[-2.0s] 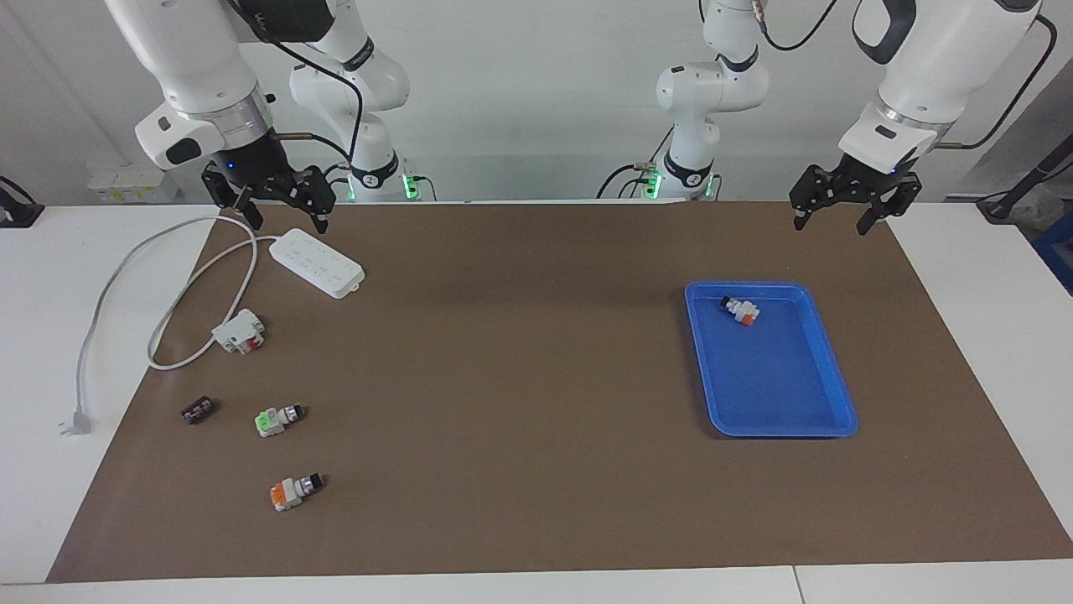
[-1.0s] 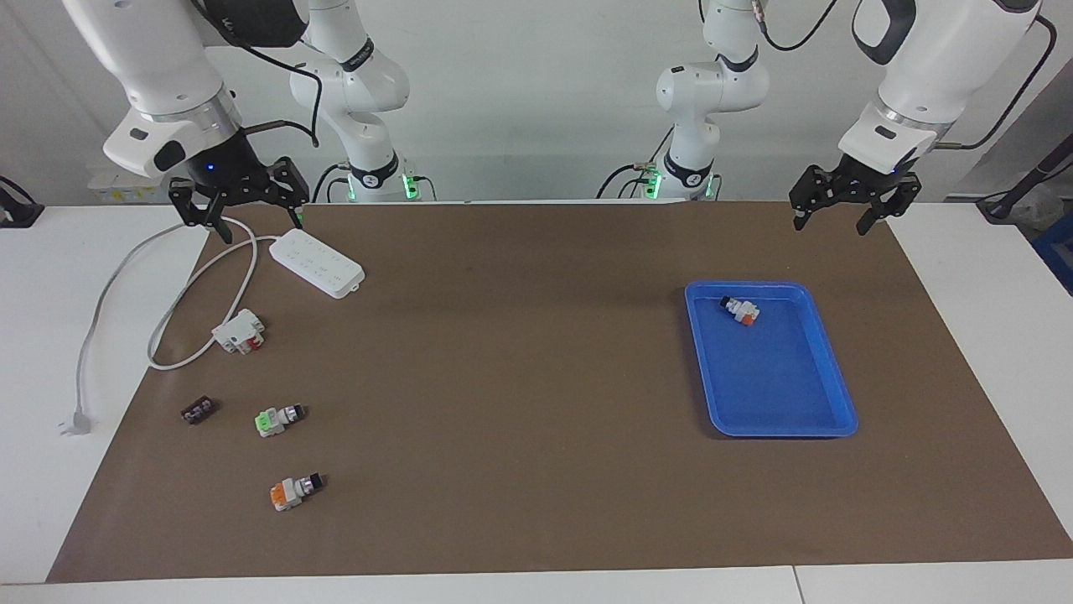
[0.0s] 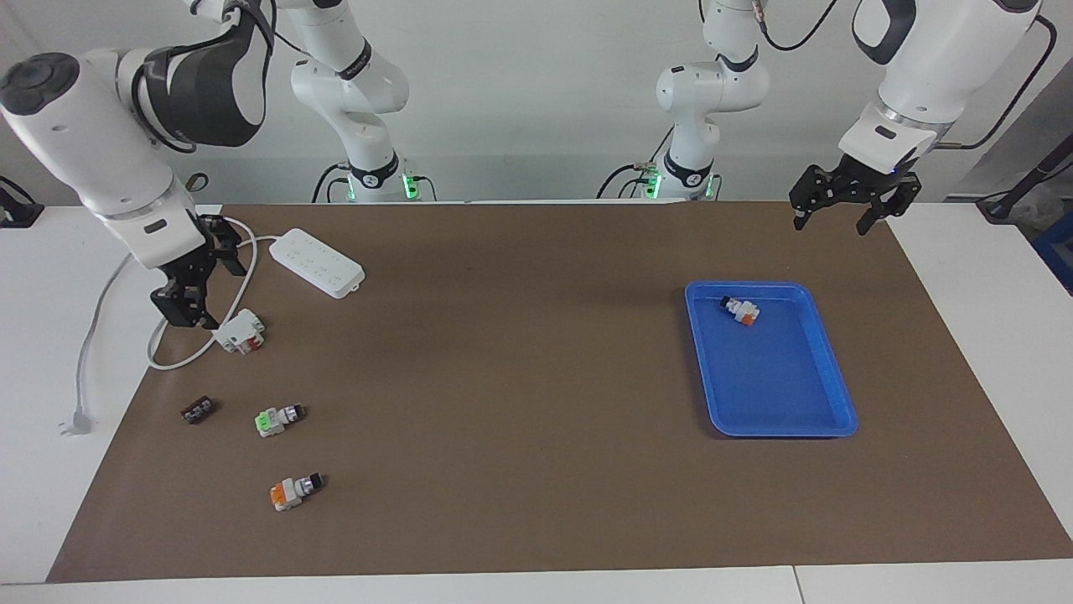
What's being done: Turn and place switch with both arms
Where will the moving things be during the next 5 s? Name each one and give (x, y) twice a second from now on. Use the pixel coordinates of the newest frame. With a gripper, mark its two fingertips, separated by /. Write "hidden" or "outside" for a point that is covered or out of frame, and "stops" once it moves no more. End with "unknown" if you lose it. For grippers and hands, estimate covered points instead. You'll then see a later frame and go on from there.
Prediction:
green and white rotary switch with black knob: (278, 419) (278, 419) (278, 419) (278, 419) (278, 419) (278, 419) (280, 413) (288, 397) (335, 350) (414, 308) (475, 280)
robot's left gripper: (802, 225)/(861, 229) (802, 225)/(861, 229) (802, 225)/(861, 229) (802, 225)/(861, 229) (802, 225)/(861, 229) (802, 225)/(861, 229) (802, 225)/(861, 229) (802, 225)/(861, 229) (800, 225)/(859, 229) (797, 226)/(855, 230) (728, 221)/(773, 225)
robot's right gripper: (212, 324)/(239, 275) (226, 361)/(233, 312) (257, 391)/(253, 346) (282, 424)/(272, 383) (273, 433)/(260, 394) (258, 447)/(249, 408) (275, 437)/(268, 406) (279, 420)/(277, 402) (332, 364)/(328, 346) (422, 324)/(416, 307) (475, 298)/(471, 282)

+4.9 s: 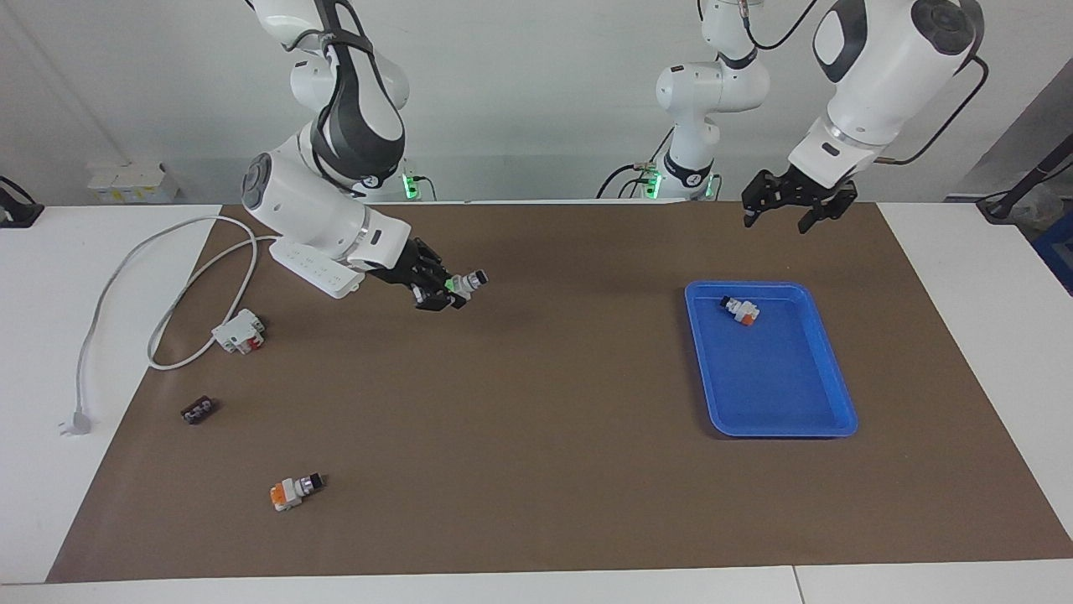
green and white rotary switch with black knob: (466, 284) (509, 266) stops
robot's left gripper: (749, 223)/(799, 228) (653, 211)/(685, 214) (588, 223)/(601, 226) (550, 244)/(558, 245) (541, 249)/(549, 249) (534, 253)/(541, 254) (535, 253)/(537, 254) stops
robot's right gripper: (464, 304)/(460, 287) (505, 288)/(503, 271) (513, 281)/(513, 263) (515, 279)/(515, 261) (515, 279)/(515, 261) (515, 280)/(515, 262) (514, 282)/(514, 264) stops

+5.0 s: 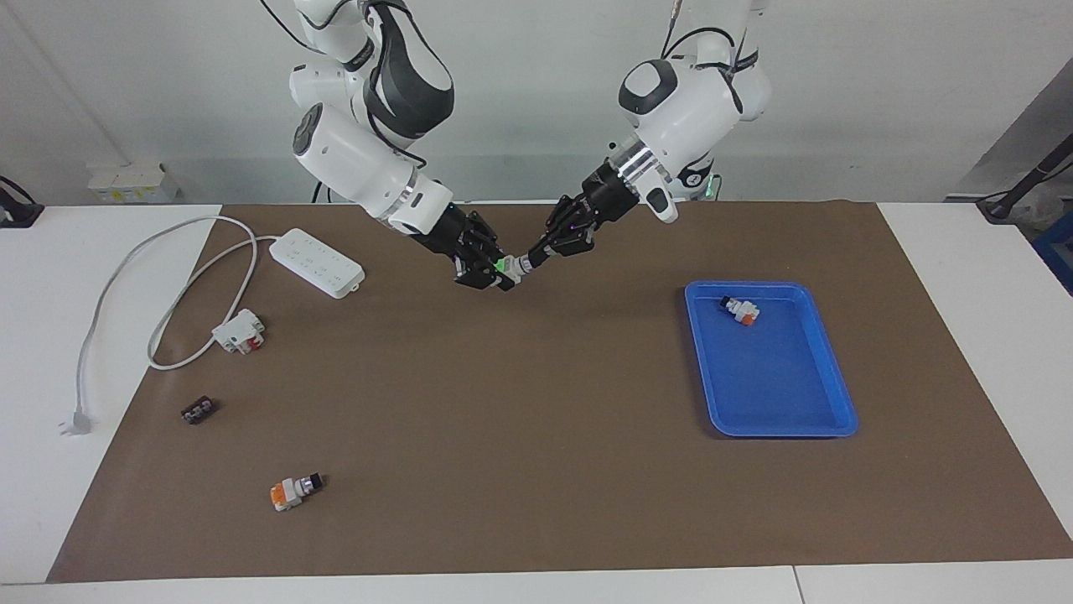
green and white rotary switch with black knob: (516, 265) (517, 266) (519, 268) (520, 269) (530, 281) (551, 297) (583, 302) (638, 305) (698, 309) (729, 312) (731, 314)
robot's left gripper: (534, 261)/(533, 258) (535, 262)/(533, 258) (539, 264)/(536, 260) (540, 266)/(537, 262) (546, 272)/(543, 267) (567, 286)/(564, 282) (587, 289)/(586, 286) (642, 295)/(643, 292) (713, 301)/(715, 299) (737, 302)/(740, 300) (740, 302)/(744, 299)
robot's right gripper: (510, 287)/(511, 270) (511, 287)/(511, 270) (513, 289)/(513, 271) (514, 290)/(515, 272) (512, 293)/(513, 270) (503, 297)/(506, 258) (449, 315)/(459, 276) (383, 306)/(410, 264) (350, 295)/(397, 259) (285, 290)/(349, 268) (232, 258)/(299, 253)

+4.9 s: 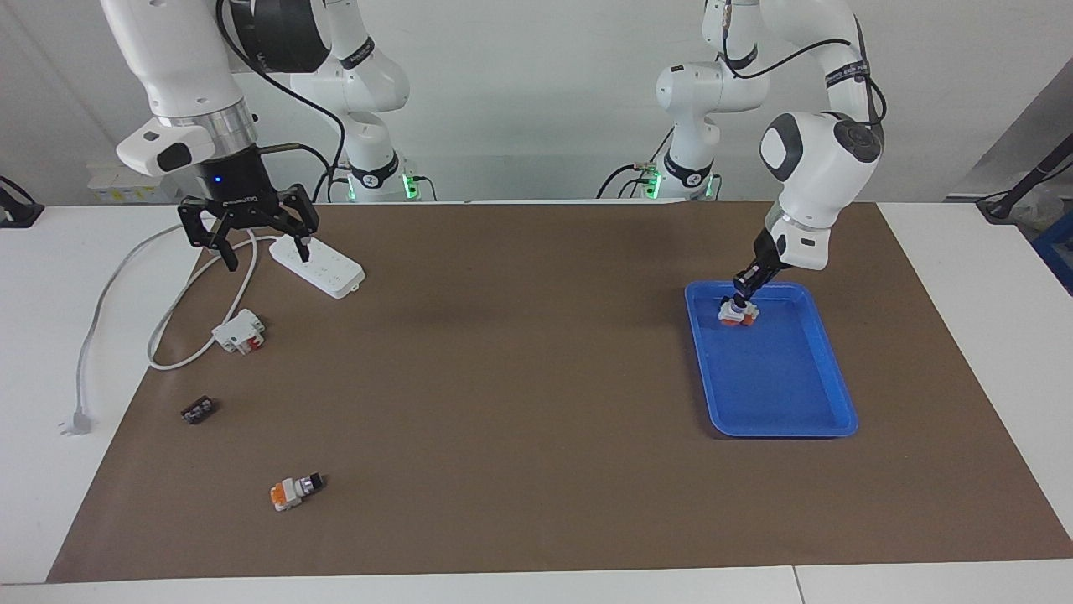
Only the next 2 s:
robot's left gripper: (740, 302)/(743, 300) (733, 306)/(755, 291) (738, 298)/(763, 284) (759, 265)/(794, 255) (779, 212)/(822, 207)
robot's right gripper: (237, 267)/(303, 259) (235, 237)/(301, 238) (239, 227)/(301, 233) stops

